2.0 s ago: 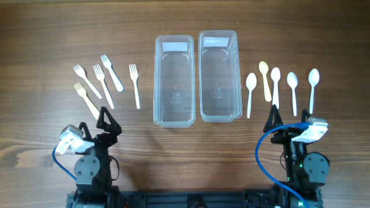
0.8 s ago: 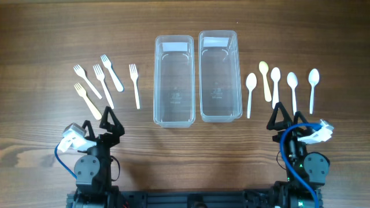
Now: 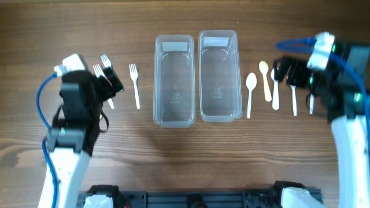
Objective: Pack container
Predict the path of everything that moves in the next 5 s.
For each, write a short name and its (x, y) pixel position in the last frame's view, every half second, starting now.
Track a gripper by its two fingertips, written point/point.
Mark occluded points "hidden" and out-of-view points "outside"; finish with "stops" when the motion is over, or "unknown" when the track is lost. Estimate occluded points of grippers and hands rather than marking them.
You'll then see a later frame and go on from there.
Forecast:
white plastic spoon: (250, 93) (250, 93) (250, 93) (253, 92) (251, 87) (236, 67) (220, 73) (210, 87) stops
robot's left gripper: (80, 84)/(110, 70) (78, 92)/(107, 78) stops
robot's right gripper: (275, 64)/(305, 69) (264, 64)/(290, 72) (240, 83)/(260, 89) (246, 87)/(258, 91) (255, 91)/(256, 91) (258, 52)/(259, 52) (215, 79)/(216, 79) (234, 46)/(262, 45) (253, 73)/(272, 73) (257, 80)/(272, 82) (258, 85)/(269, 86)

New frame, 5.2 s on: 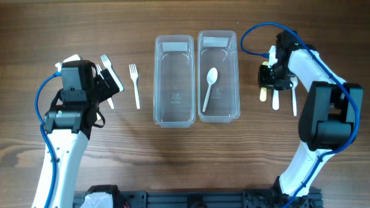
white plastic spoon: (210, 87) (210, 87) (210, 87) (221, 89) (226, 90) stops
yellow plastic spoon: (264, 80) (240, 72) (217, 64) (206, 78) (203, 81) stops
white wide-handled spoon: (276, 88) (276, 88) (276, 88) (277, 88) (277, 88) (277, 88) (278, 78) (249, 64) (217, 78) (214, 86) (214, 86)
robot's right gripper: (261, 86)/(267, 87) (265, 82)/(268, 82) (213, 72)/(216, 73) (216, 64)/(240, 66) (277, 75)/(298, 80) (272, 85)/(284, 88) (276, 90)/(278, 90) (247, 55)/(249, 55) (211, 82)/(219, 82) (286, 34)/(313, 37) (278, 87)/(299, 89)

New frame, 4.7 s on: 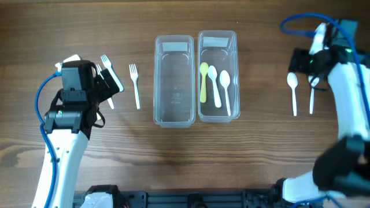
white plastic spoon: (293, 91) (293, 91) (293, 91) (280, 81) (235, 75) (218, 79) (219, 84) stops
white plastic spoon: (313, 88) (313, 88) (313, 88) (313, 88) (313, 88) (313, 88) (313, 88) (313, 88) (313, 88) (278, 84) (235, 79)
robot's right gripper: (291, 64)/(314, 69) (284, 90)/(303, 92) (290, 92)/(295, 92) (279, 81)/(280, 81) (224, 61)/(225, 61) (226, 53)/(246, 52) (311, 72)/(335, 79) (305, 85)/(325, 91) (307, 92)/(316, 95) (310, 90)/(311, 91) (239, 55)/(240, 55)

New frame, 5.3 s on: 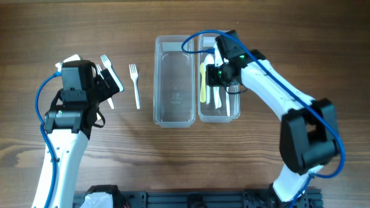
white plastic spoon: (209, 76) (210, 80) (211, 83) stops
white plastic fork: (135, 84) (135, 84) (135, 84) (135, 84) (135, 84) (135, 84) (133, 80) (130, 72) (163, 76) (182, 79) (182, 79)
robot's left gripper: (78, 92)/(107, 78) (78, 92)/(107, 78) (98, 94)/(124, 81) (106, 82)/(133, 77) (128, 80)/(149, 82) (124, 80)/(143, 79) (131, 83)/(138, 83) (131, 71)/(132, 71) (174, 62)/(177, 62) (170, 71)/(183, 72) (104, 63)/(121, 57)
robot's right gripper: (206, 80)/(214, 80) (254, 41)/(280, 47) (278, 60)/(303, 71) (276, 60)/(300, 71) (275, 62)/(299, 73) stops

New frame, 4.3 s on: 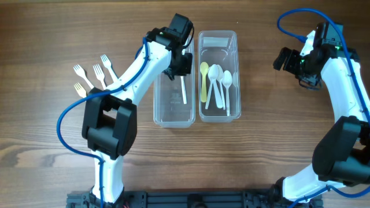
light blue plastic fork: (113, 73) (113, 73) (113, 73) (114, 70) (116, 66) (157, 72) (178, 81) stops
robot's left gripper: (179, 71)/(185, 71) (119, 58)/(140, 54) (107, 69)/(119, 62) (112, 76)/(120, 72) (115, 78)/(116, 78) (172, 64)/(173, 64) (167, 80)/(184, 81) (89, 69)/(108, 59) (100, 92)/(113, 84) (101, 88)/(113, 83) (101, 91)/(110, 88)

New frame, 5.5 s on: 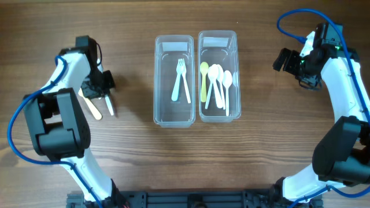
white plastic fork: (105, 90) (163, 62) (183, 77) stops
yellow plastic fork: (88, 101) (88, 101) (88, 101) (88, 101) (88, 101) (88, 101) (90, 86) (171, 76) (165, 80) stops
robot's left gripper: (107, 95)/(107, 95) (164, 65)/(164, 65) (160, 71)/(176, 72) (89, 90)/(106, 79) (84, 108)/(96, 99) (88, 107)/(97, 100) (93, 90)/(93, 89) (171, 76)/(173, 76) (159, 68)/(177, 68) (89, 85)/(104, 74) (85, 84)/(93, 75)
robot's right gripper: (275, 65)/(299, 76) (275, 65)/(299, 76) (275, 65)/(299, 76) (274, 67)/(298, 79) (273, 68)/(297, 80) (272, 68)/(296, 79) (272, 68)/(296, 79) (272, 67)/(295, 80) (272, 67)/(295, 80) (272, 69)/(295, 82) (271, 71)/(295, 84)

